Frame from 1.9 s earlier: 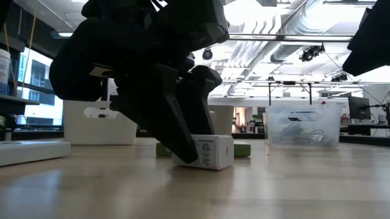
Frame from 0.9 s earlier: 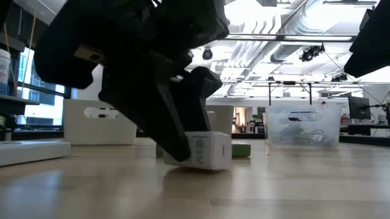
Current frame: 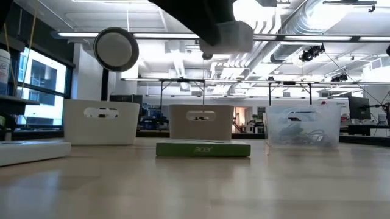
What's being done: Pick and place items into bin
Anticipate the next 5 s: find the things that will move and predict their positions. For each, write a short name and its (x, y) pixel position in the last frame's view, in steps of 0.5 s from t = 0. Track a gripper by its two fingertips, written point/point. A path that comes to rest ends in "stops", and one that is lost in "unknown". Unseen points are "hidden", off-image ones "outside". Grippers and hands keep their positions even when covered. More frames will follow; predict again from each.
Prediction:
white charger block: (226, 38) (175, 47) (153, 51) (135, 55) (117, 71) (110, 90) (112, 101) (113, 103) hidden hidden hidden
robot's left gripper: (235, 23)/(217, 18) (180, 33)/(162, 35) (161, 41)/(145, 44) (140, 45)/(128, 47) (110, 55)/(101, 58) (114, 83)/(106, 89) (110, 92)/(104, 96) (114, 92)/(106, 97) (124, 80)/(114, 79) (171, 35)/(162, 29) (181, 75)/(175, 74)
robot's right gripper: outside outside outside outside outside/(379, 85) (351, 80)/(346, 92) (329, 84)/(329, 95) (327, 83)/(326, 94) (323, 83)/(323, 93) (306, 87)/(309, 96) (283, 130)/(293, 136)

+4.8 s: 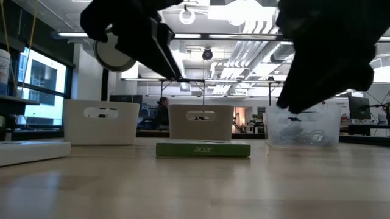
green and white Acer box: (203, 148) (203, 148) (203, 148) (203, 148) (203, 148) (192, 147) (193, 147) (193, 148) (196, 148) (195, 146) (192, 144)
robot's left gripper: (179, 61)/(173, 59) (178, 82)/(172, 82) (174, 92)/(167, 93) (169, 100)/(160, 103) (151, 118)/(143, 122) (147, 134)/(140, 137) (148, 134)/(140, 138) (146, 135)/(137, 139) (151, 135)/(143, 138) stops
robot's right gripper: (281, 105)/(289, 112) (259, 126)/(272, 134) (245, 127)/(260, 136) (241, 131)/(256, 139) (248, 137)/(263, 143) (237, 144)/(253, 152) (230, 141)/(245, 149) (228, 143)/(243, 157) (226, 142)/(240, 156) (219, 129)/(232, 145) (215, 123)/(228, 139)

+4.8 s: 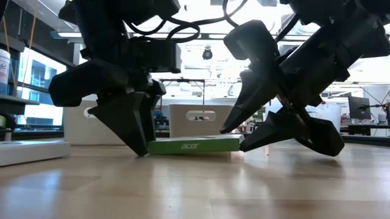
green and white Acer box: (194, 145) (190, 142) (190, 140) (190, 139) (192, 136) (195, 141) (199, 145) (203, 149) (208, 149) (210, 148) (203, 144)
robot's left gripper: (150, 133)/(142, 137) (147, 134)/(142, 136) (145, 135)/(143, 135) (143, 135)/(142, 136) (149, 133)/(143, 136) (153, 132)/(145, 135) (150, 133)/(150, 133) (151, 137)/(149, 138) (160, 135)/(158, 136) (159, 136)/(159, 136) (155, 137)/(155, 137)
robot's right gripper: (219, 128)/(232, 144) (214, 118)/(226, 135) (215, 120)/(228, 137) (213, 116)/(226, 134) (213, 113)/(226, 132) (218, 123)/(231, 141) (224, 137)/(239, 152) (245, 136)/(261, 149) (251, 152)/(267, 164) (232, 140)/(246, 154) (226, 126)/(238, 142)

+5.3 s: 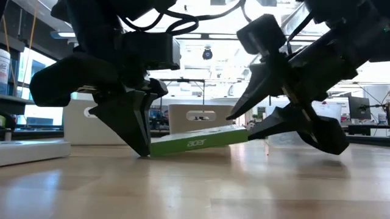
green and white Acer box: (198, 141) (195, 133) (193, 129) (195, 129) (196, 126) (200, 114) (212, 124) (226, 140) (238, 152) (242, 150) (245, 149)
robot's left gripper: (152, 139)/(152, 139) (150, 140)/(150, 140) (151, 140)/(151, 140) (151, 139)/(151, 139) (147, 138)/(147, 138) (152, 129)/(152, 129) (141, 132)/(141, 132) (147, 128)/(147, 128) (186, 107)/(186, 107) (182, 135)/(182, 135) (175, 150)/(175, 150)
robot's right gripper: (223, 114)/(235, 132) (219, 101)/(229, 120) (217, 98)/(227, 116) (225, 114)/(226, 116) (230, 114)/(231, 114) (235, 105)/(235, 105) (250, 96)/(251, 97) (260, 100)/(260, 100) (286, 123)/(288, 125) (308, 137)/(318, 144) (272, 111)/(280, 123)

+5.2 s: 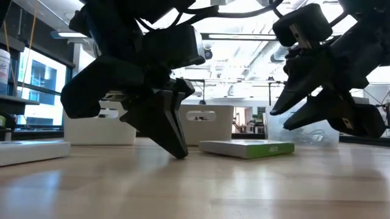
green and white Acer box: (247, 148) (247, 148) (247, 148) (243, 148) (243, 153) (243, 156) (243, 156) (241, 155) (238, 154) stops
robot's left gripper: (175, 150)/(175, 150) (208, 103)/(208, 103) (212, 113)/(212, 113) (212, 127)/(212, 127) (202, 128)/(202, 128) (207, 97)/(207, 97) (205, 97)/(205, 97) (199, 121)/(199, 121) (190, 123)/(189, 123) (182, 126)/(182, 126) (181, 127)/(181, 127)
robot's right gripper: (273, 114)/(281, 126) (275, 117)/(285, 131) (278, 132)/(288, 143) (281, 135)/(291, 144) (283, 115)/(292, 124) (285, 112)/(295, 122) (281, 119)/(291, 130) (275, 129)/(286, 142) (275, 127)/(285, 140) (278, 124)/(289, 139) (268, 128)/(284, 153)

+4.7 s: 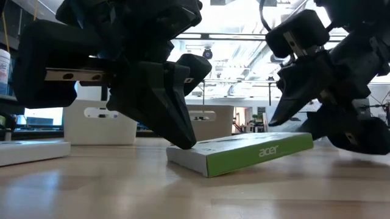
green and white Acer box: (238, 152) (238, 152) (225, 149) (225, 149) stops
robot's left gripper: (181, 127)/(181, 127) (181, 127)/(181, 127) (179, 128)/(178, 128) (177, 131)/(177, 131) (165, 139)/(165, 139) (162, 139)/(162, 139) (160, 138)/(160, 138) (161, 138)/(161, 138) (161, 137)/(161, 137) (158, 140)/(158, 140) (155, 140)/(155, 140)
robot's right gripper: (273, 124)/(286, 143) (265, 124)/(278, 146) (259, 121)/(262, 126) (264, 119)/(266, 124) (270, 104)/(287, 139) (269, 109)/(286, 142) (269, 112)/(287, 144) (260, 110)/(277, 140) (257, 114)/(274, 141) (251, 108)/(268, 136) (260, 113)/(276, 138)

